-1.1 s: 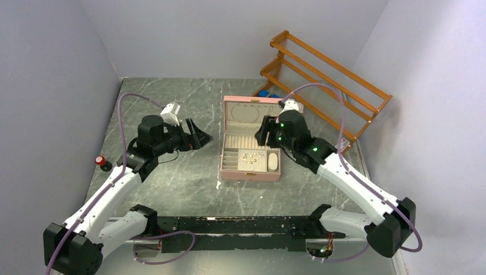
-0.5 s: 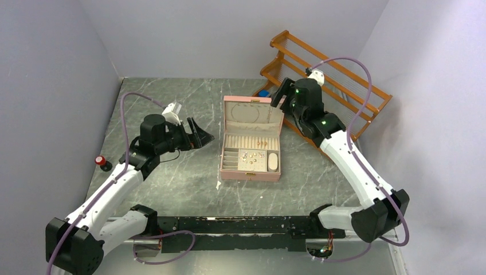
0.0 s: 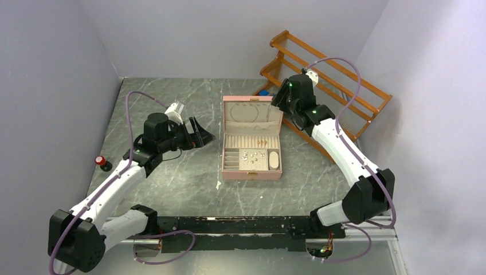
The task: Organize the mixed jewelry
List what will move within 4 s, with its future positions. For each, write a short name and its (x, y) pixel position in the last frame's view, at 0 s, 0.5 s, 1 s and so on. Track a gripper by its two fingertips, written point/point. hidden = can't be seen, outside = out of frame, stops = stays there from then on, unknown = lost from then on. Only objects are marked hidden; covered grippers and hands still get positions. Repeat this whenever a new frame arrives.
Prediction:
pink jewelry box: (252, 138) (252, 144) (254, 150) stops
robot's left gripper: (199, 139)/(214, 137) (200, 139)/(214, 137) (195, 139)/(209, 136) (195, 147)/(209, 141) (216, 159)/(231, 155) (225, 159)/(234, 157) (227, 157)/(235, 155) (199, 137)/(218, 135) (143, 132)/(166, 128)
robot's right gripper: (274, 98)/(285, 104) (277, 112)/(286, 117) (278, 132)/(286, 136) (285, 154)/(292, 158) (279, 148)/(290, 152) (278, 154)/(286, 156) (278, 149)/(285, 151) (289, 122)/(311, 130) (333, 126)/(357, 138)

